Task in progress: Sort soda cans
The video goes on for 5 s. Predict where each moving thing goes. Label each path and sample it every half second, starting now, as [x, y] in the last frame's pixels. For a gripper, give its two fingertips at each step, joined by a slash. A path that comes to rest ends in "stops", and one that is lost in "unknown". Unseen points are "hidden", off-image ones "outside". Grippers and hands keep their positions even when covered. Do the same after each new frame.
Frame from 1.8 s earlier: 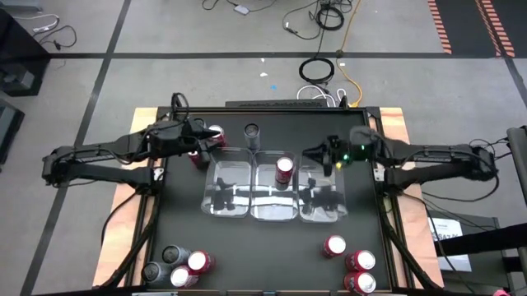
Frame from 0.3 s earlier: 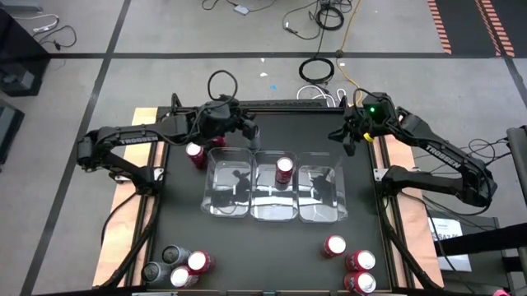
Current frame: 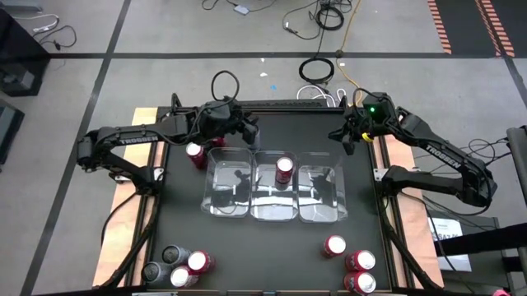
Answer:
slim silver can: [253, 138] [253, 138] [253, 138] [253, 138] [253, 138] [253, 138] [253, 138] [253, 138] [252, 138] [241, 145] [230, 152]
robot's left gripper: [252, 112]/[258, 117] [244, 110]/[257, 119] [241, 111]/[257, 116] [242, 111]/[258, 115] [246, 116]/[262, 123] [247, 125]/[262, 134] [245, 133]/[261, 142] [245, 135]/[258, 141] [245, 132]/[257, 139] [235, 115]/[247, 121] [217, 135]/[231, 142]

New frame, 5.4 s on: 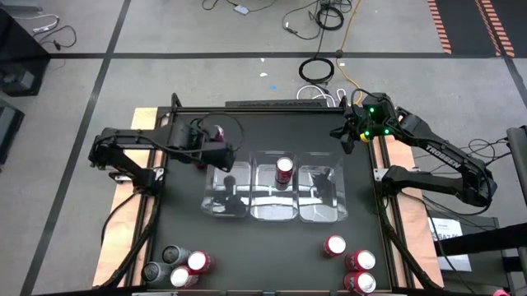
robot's left gripper: [207, 150]/[221, 156] [211, 163]/[225, 168] [213, 157]/[226, 163] [217, 156]/[229, 162] [216, 156]/[230, 162] [216, 158]/[230, 164] [216, 158]/[230, 164] [216, 156]/[229, 162] [214, 153]/[232, 161] [216, 138]/[233, 148] [207, 121]/[223, 132]

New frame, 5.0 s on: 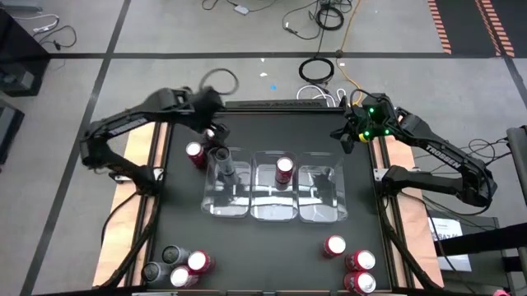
slim silver can: [201, 134] [201, 134] [201, 134] [201, 134] [201, 134] [201, 134] [201, 133] [207, 111] [235, 113] [237, 133] [240, 154]
robot's left gripper: [207, 121]/[223, 132] [185, 111]/[202, 118] [188, 113]/[205, 120] [192, 117]/[208, 124] [190, 122]/[207, 130] [191, 124]/[205, 130] [191, 124]/[204, 129] [191, 104]/[204, 107] [218, 106]/[228, 111] [225, 132]/[235, 139] [231, 144]/[241, 153]

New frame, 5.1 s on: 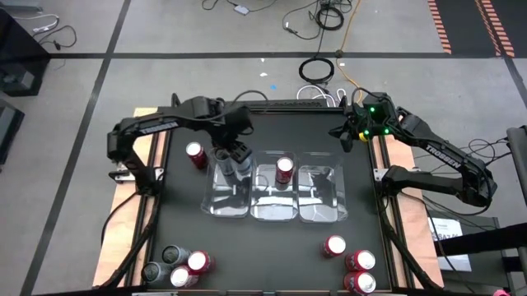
robot's left gripper: [231, 146]/[241, 155] [231, 145]/[241, 155] [235, 150]/[245, 160] [237, 150]/[248, 160] [237, 149]/[249, 161] [234, 136]/[246, 150] [216, 111]/[229, 123] [198, 109]/[214, 113] [203, 106]/[219, 109] [208, 112]/[224, 116] [209, 128]/[223, 135]

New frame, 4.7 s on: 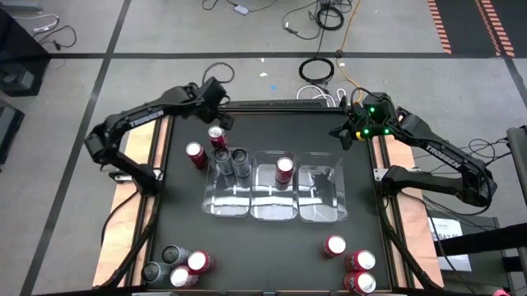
red soda can: [217, 138] [217, 139] [217, 139] [218, 130] [243, 115] [262, 136] [265, 154] [264, 162] [264, 167] stops
robot's left gripper: [214, 117]/[228, 123] [207, 130]/[221, 138] [208, 132]/[221, 139] [210, 120]/[223, 127] [235, 103]/[246, 113] [253, 127]/[260, 141] [255, 142]/[262, 156] [257, 150]/[263, 164] [259, 155]/[266, 168] [262, 154]/[269, 167] [258, 151]/[266, 167]

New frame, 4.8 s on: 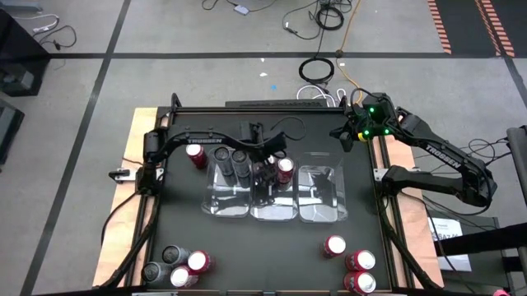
red soda can: [197, 155] [197, 155] [197, 155] [197, 155] [197, 155] [196, 155] [195, 155] [195, 157] [212, 157] [241, 155] [271, 153]
robot's left gripper: [262, 153]/[270, 169] [251, 144]/[260, 161] [209, 117]/[225, 131] [190, 138]/[206, 141] [188, 140]/[205, 145] [186, 149]/[202, 155] [184, 145]/[201, 151] [188, 149]/[202, 154] [188, 138]/[202, 143] [215, 104]/[227, 110] [268, 137]/[274, 152]

